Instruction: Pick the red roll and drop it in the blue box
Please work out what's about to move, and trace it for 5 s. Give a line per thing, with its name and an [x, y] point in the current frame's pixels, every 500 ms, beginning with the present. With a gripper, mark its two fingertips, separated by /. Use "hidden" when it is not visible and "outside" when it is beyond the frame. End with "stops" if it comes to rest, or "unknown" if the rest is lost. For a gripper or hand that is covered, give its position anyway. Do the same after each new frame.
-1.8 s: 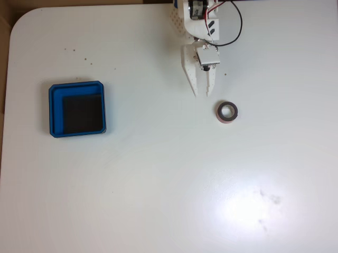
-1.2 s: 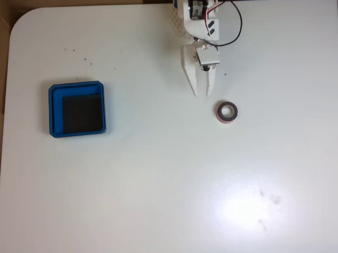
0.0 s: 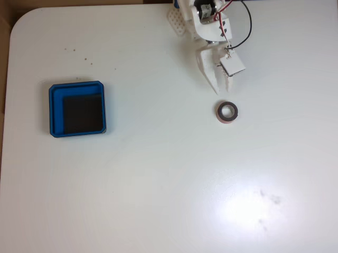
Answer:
gripper: [223, 95]/[227, 94] [226, 97]/[230, 97] [223, 93]/[228, 93] [223, 94]/[239, 93] [232, 94]/[248, 92] [236, 104]/[251, 101] [236, 105]/[251, 103] [232, 108]/[247, 107] [232, 111]/[246, 109] [232, 114]/[246, 112] [232, 113]/[246, 112]

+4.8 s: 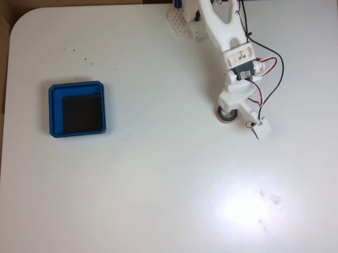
red tape roll: [227, 112] [226, 113] [226, 114] [228, 119] [231, 130] [200, 128] [124, 111] [94, 104] [74, 101] stops
gripper: [232, 113]/[246, 112] [232, 113]/[245, 112] [232, 113]/[232, 113] [237, 118]/[237, 118] [238, 123]/[238, 123] [217, 142]/[217, 142] [128, 121]/[128, 121] [84, 94]/[84, 94] [76, 106]/[76, 106] stops

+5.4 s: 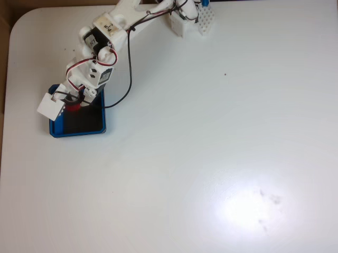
red tape roll: [73, 100] [73, 101] [76, 102] [86, 106] [90, 108] stops
gripper: [76, 104]/[76, 104] [75, 104]/[75, 104] [75, 104]/[77, 107] [74, 105]/[80, 114] [66, 97]/[68, 101] [81, 79]/[82, 80] [124, 73]/[125, 74] [156, 87]/[157, 87] [195, 97]/[196, 97] [201, 96]/[202, 96] [201, 96]/[202, 96]

